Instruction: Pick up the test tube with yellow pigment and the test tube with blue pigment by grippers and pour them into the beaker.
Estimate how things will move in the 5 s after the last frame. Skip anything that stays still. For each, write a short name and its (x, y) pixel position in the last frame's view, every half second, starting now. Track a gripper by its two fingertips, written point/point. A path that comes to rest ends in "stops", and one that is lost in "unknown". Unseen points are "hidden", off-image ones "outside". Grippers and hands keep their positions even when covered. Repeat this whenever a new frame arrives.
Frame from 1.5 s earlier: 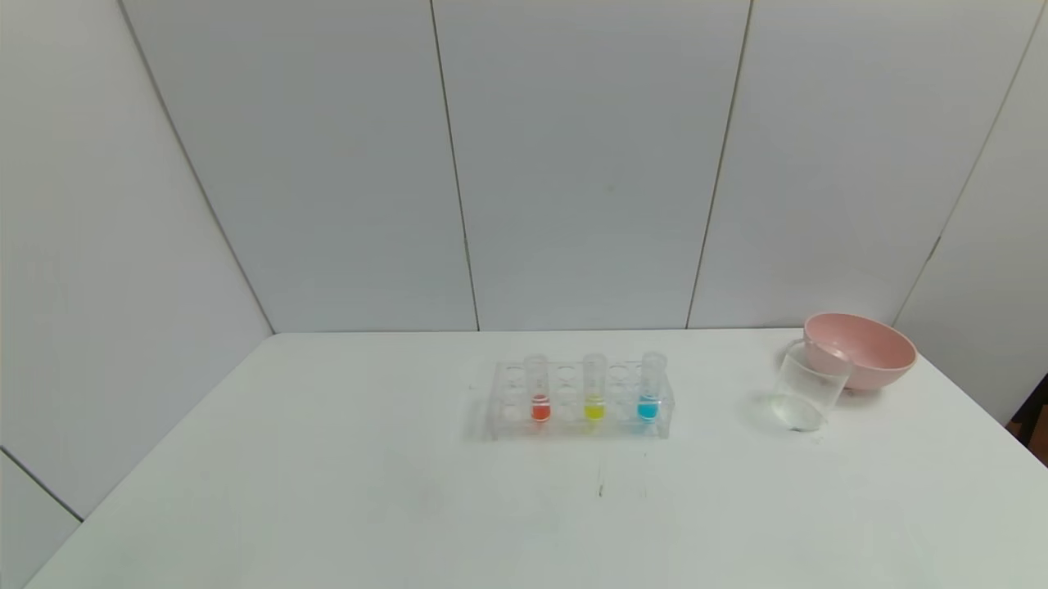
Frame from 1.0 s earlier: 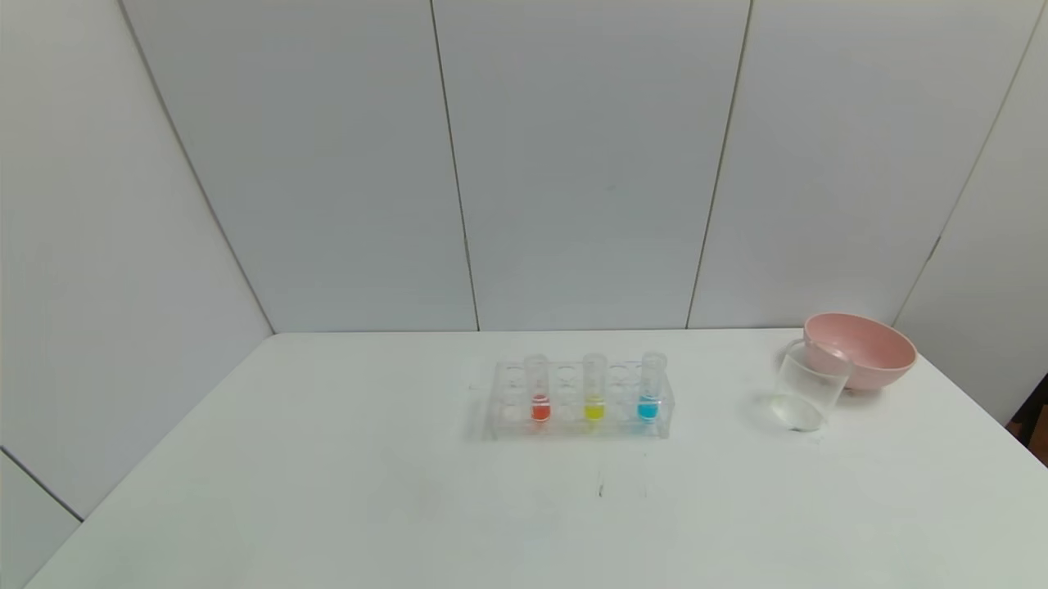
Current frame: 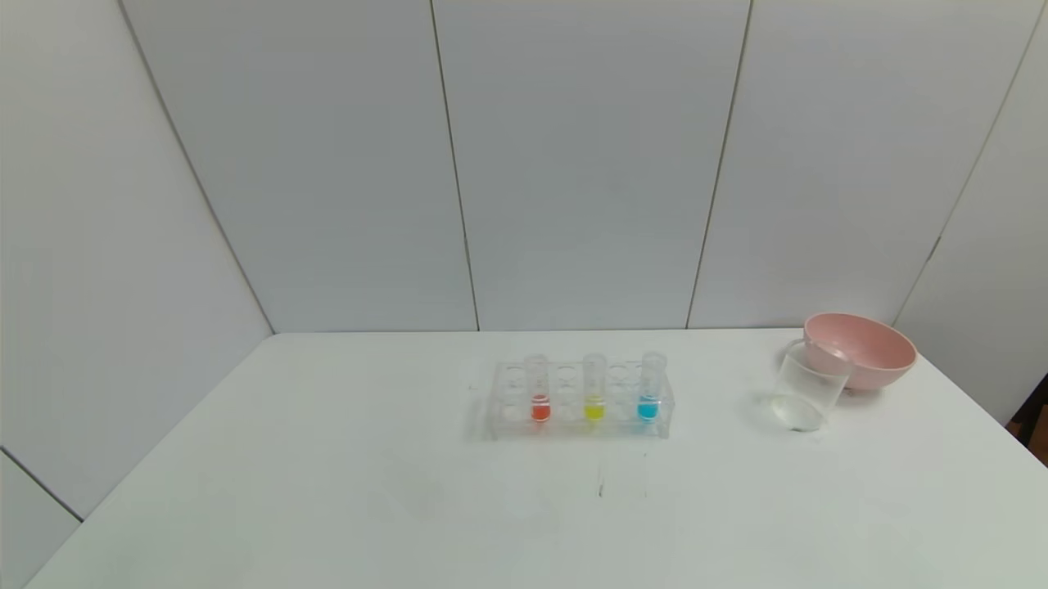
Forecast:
black robot gripper: outside outside (999, 411)/(1046, 412) (868, 411)/(965, 411) (752, 423)/(853, 421) (639, 438)/(734, 434) (565, 439)/(655, 435) (549, 421)/(636, 419) (544, 388)/(629, 388) (545, 380)/(627, 380) (550, 375)/(629, 375)

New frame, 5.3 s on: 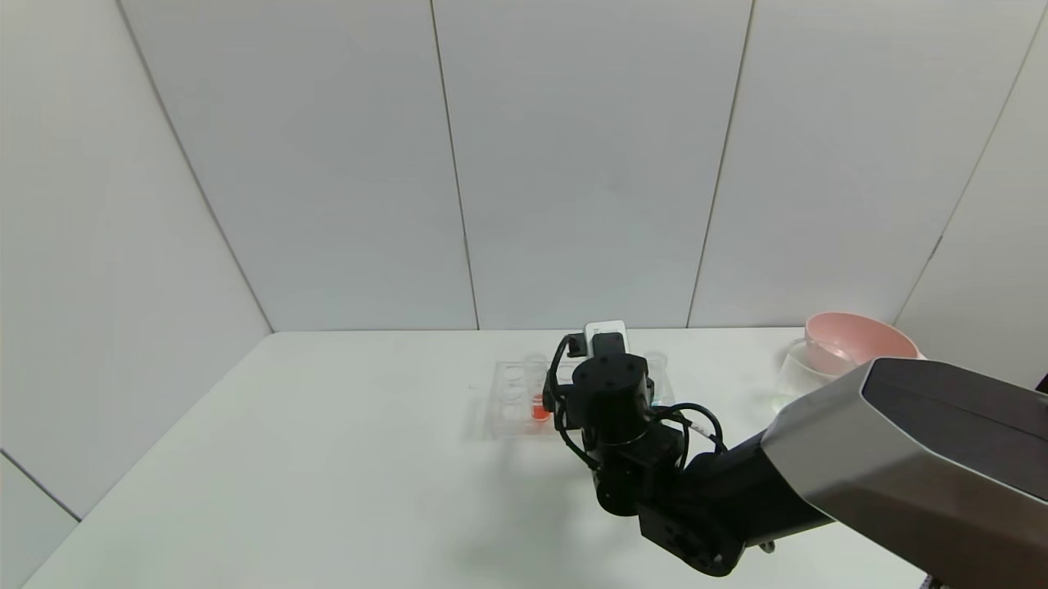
test tube with yellow pigment: hidden hidden hidden hidden hidden (598, 349) (685, 367) (775, 366) (865, 361) (915, 356) (921, 350)
black robot gripper: (550, 375)/(629, 375) (567, 373)/(617, 373) (577, 370)/(608, 370) (578, 343)/(603, 343) (574, 325)/(600, 325) (576, 325)/(602, 322) (667, 350)/(694, 337) (756, 348)/(780, 333) (844, 342)/(864, 327) (893, 339)/(910, 323) (896, 340)/(913, 322)

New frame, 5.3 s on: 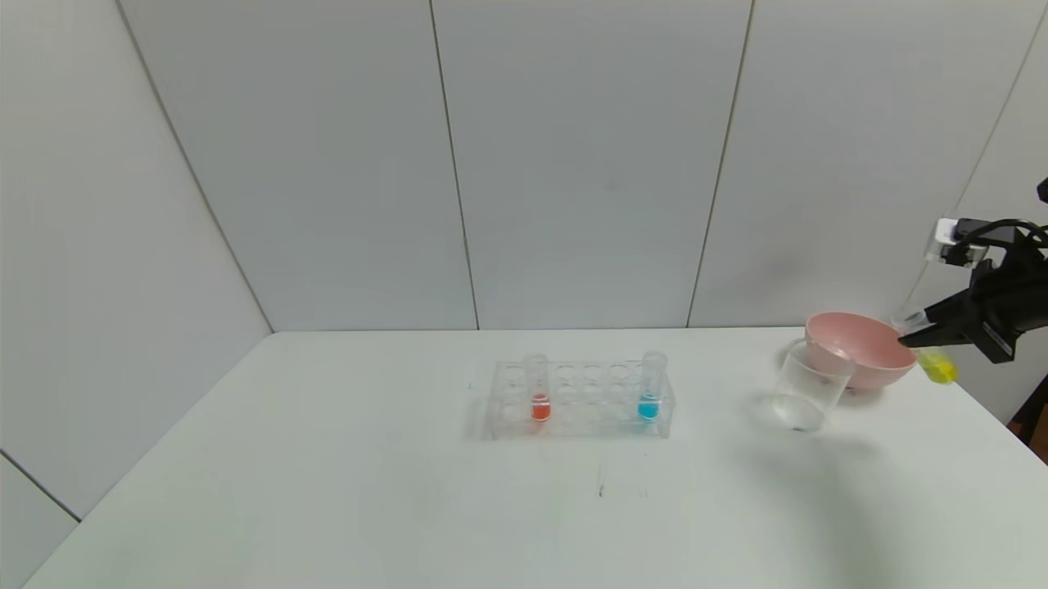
test tube with yellow pigment: (925, 347) (904, 334) (900, 338) (904, 346) (902, 350) (900, 354) (894, 354) (894, 349) (901, 343) stops
black robot gripper: (899, 340)/(915, 321) (875, 330)/(893, 310) (872, 337)/(888, 315) (872, 347)/(886, 325) (868, 354)/(879, 329) (864, 361)/(872, 334) (861, 363)/(866, 335) (863, 359)/(865, 332) (868, 353)/(870, 328) stops

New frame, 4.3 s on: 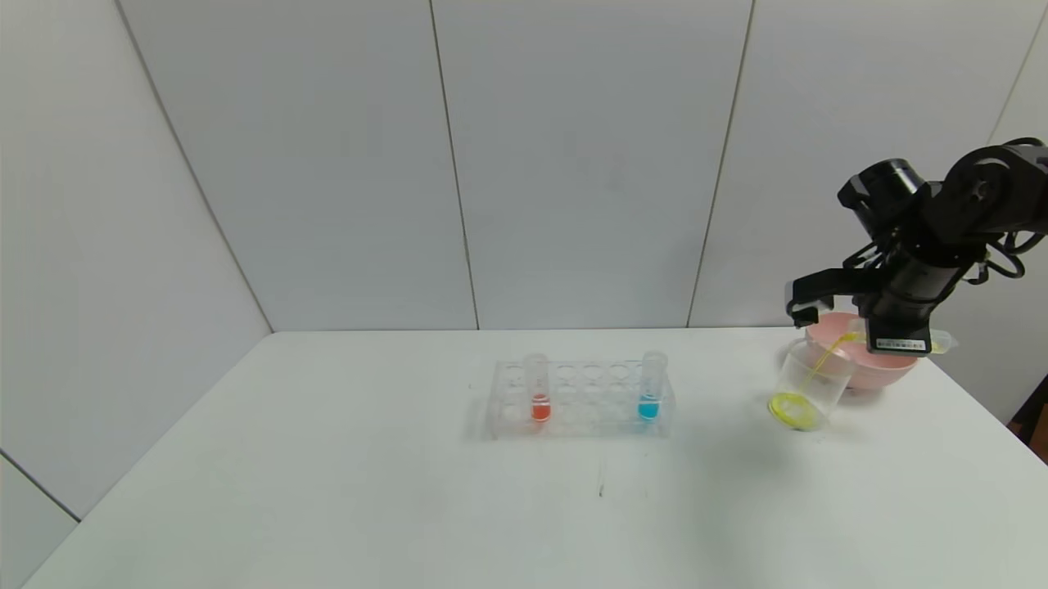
test tube with yellow pigment: (904, 339) (904, 336) (904, 334) (900, 330) (842, 286) (808, 249) (816, 233) (848, 271) (874, 288) (889, 289) (862, 305)
black robot gripper: (870, 350)/(871, 326) (868, 351)/(869, 325) (866, 352)/(867, 324) (862, 350)/(862, 321) (811, 288)/(827, 268) (786, 237)/(812, 225) (803, 214)/(828, 208) (836, 249)/(862, 244) (864, 266)/(890, 262) (880, 268)/(906, 267) (853, 284)/(879, 285)

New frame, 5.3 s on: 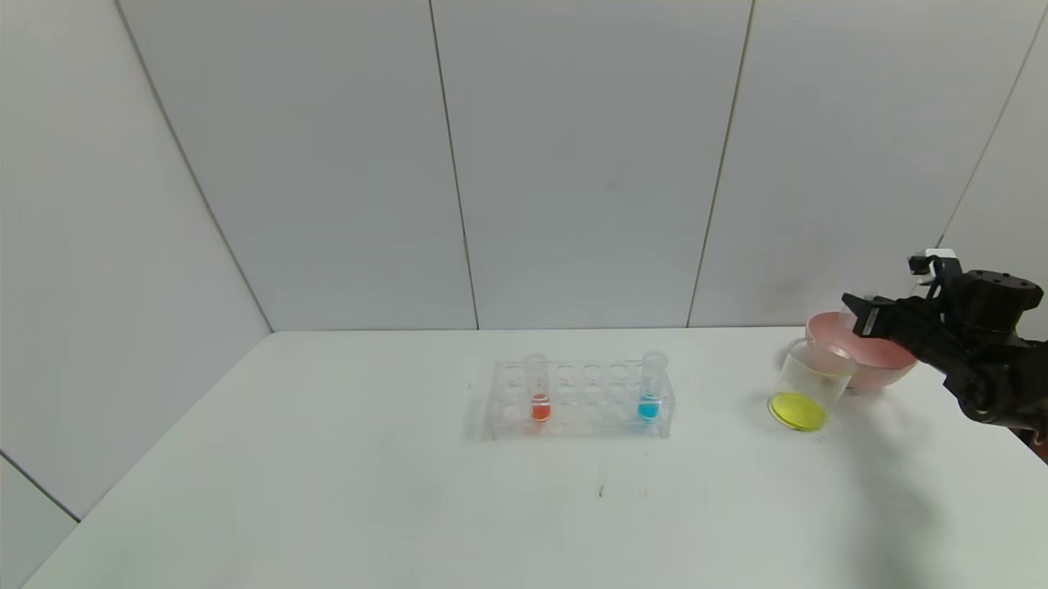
test tube with yellow pigment: (855, 322) (849, 344) (848, 345) (848, 345) hidden (848, 345) stops
black robot gripper: (842, 296)/(871, 298) (831, 281)/(879, 281) (793, 279)/(847, 282) (753, 282)/(815, 288) (726, 341)/(806, 341) (693, 391)/(784, 388) (652, 407)/(743, 405) (626, 396)/(713, 394) (621, 374)/(700, 372) stops

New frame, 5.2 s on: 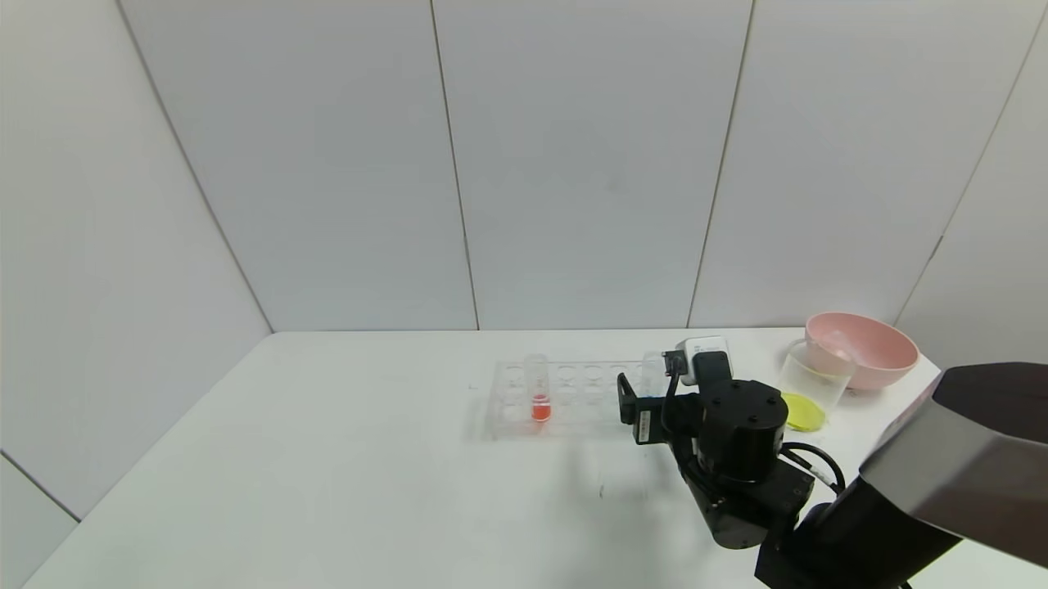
black robot gripper: (621, 375)/(693, 373) (628, 375)/(686, 373) (635, 375)/(680, 373) (654, 374)/(670, 372) (658, 361)/(674, 359) (665, 346)/(681, 344) (665, 357)/(683, 357) (647, 364)/(686, 364) (629, 371)/(689, 371) (626, 360)/(687, 360) (636, 361)/(676, 361)

